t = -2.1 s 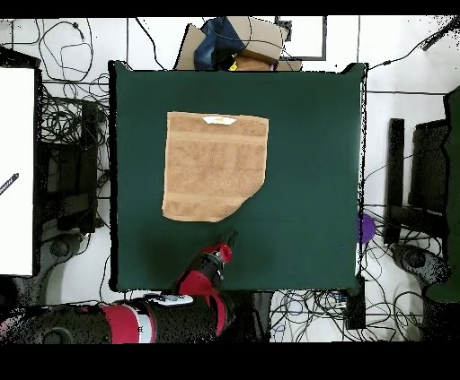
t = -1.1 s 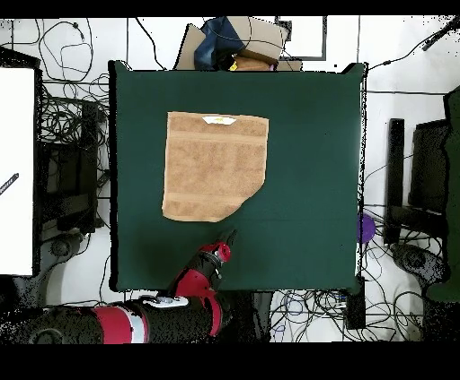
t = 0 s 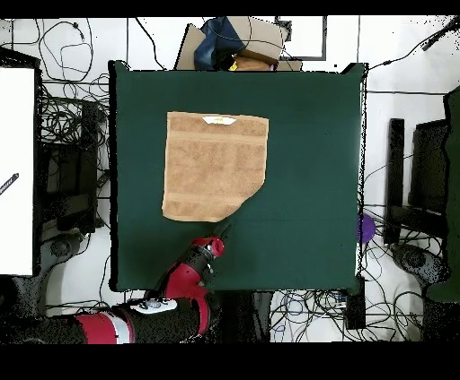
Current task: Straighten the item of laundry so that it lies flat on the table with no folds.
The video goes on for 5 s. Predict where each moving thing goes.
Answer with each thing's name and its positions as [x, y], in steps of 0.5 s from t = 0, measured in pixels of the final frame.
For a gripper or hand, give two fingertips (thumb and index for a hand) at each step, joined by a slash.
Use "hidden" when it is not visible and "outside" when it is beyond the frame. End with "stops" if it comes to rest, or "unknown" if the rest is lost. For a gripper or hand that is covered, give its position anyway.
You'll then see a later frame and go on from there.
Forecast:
gripper: [218, 226]/[227, 225] [217, 225]/[226, 224] [218, 224]/[226, 224] [218, 223]/[227, 222] [218, 220]/[227, 220] [218, 219]/[227, 219] [219, 218]/[228, 218] [226, 214]/[226, 214] [226, 214]/[226, 214] [226, 214]/[226, 214] [237, 223]/[237, 223]

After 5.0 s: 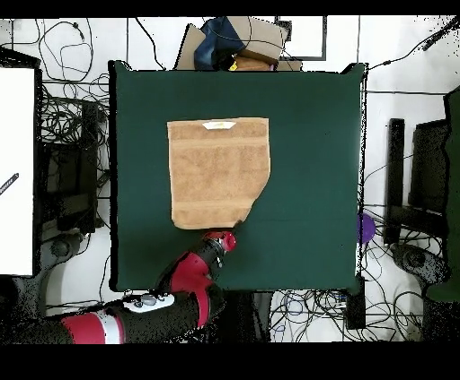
tan towel: [218, 171] [227, 190] [239, 205] [243, 206] [244, 206] [246, 209] [252, 215] [257, 220] [257, 220] [261, 224] [262, 226]
human hand: outside outside outside outside outside [381, 110]/[385, 122] [407, 166]/[415, 176] outside outside outside outside
gripper: [235, 221]/[235, 221] [249, 235]/[249, 235] [265, 253]/[265, 253] [274, 253]/[274, 253] [275, 251]/[275, 251] [275, 252]/[275, 252] [278, 260]/[278, 260] [280, 263]/[280, 263] stops

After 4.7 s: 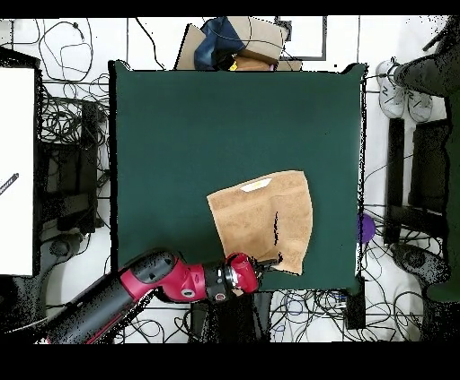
gripper: [280, 266]/[280, 266] [280, 263]/[280, 263] [278, 261]/[278, 261] [277, 262]/[275, 256] [277, 265]/[274, 254] [278, 266]/[275, 254] [282, 258]/[280, 247] [281, 252]/[282, 242] [271, 261]/[278, 254] [255, 250]/[268, 248] [239, 231]/[252, 231]

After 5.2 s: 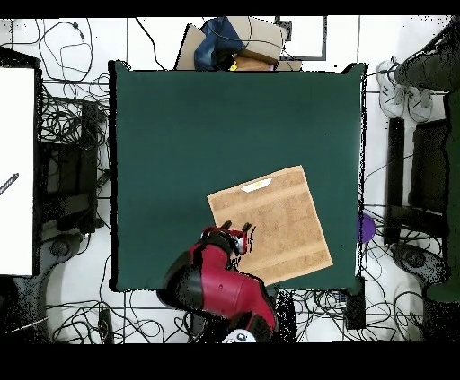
gripper: [231, 222]/[246, 224] [231, 215]/[245, 217] [238, 214]/[252, 216] [242, 217]/[255, 220] [239, 214]/[252, 217] [230, 204]/[244, 207] [218, 187]/[231, 190] [219, 184]/[231, 187] [223, 185]/[236, 188] [228, 183]/[240, 187] [227, 180]/[239, 185]

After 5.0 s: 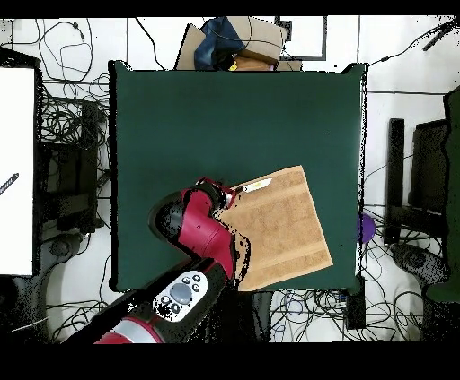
gripper: [227, 180]/[239, 186] [221, 179]/[233, 184] [210, 180]/[223, 185] [205, 183]/[217, 188] [206, 180]/[218, 185] [203, 179]/[214, 184] [205, 183]/[217, 187] [209, 186]/[220, 190] [210, 187]/[221, 191] [209, 191]/[220, 195] [209, 190]/[220, 195]

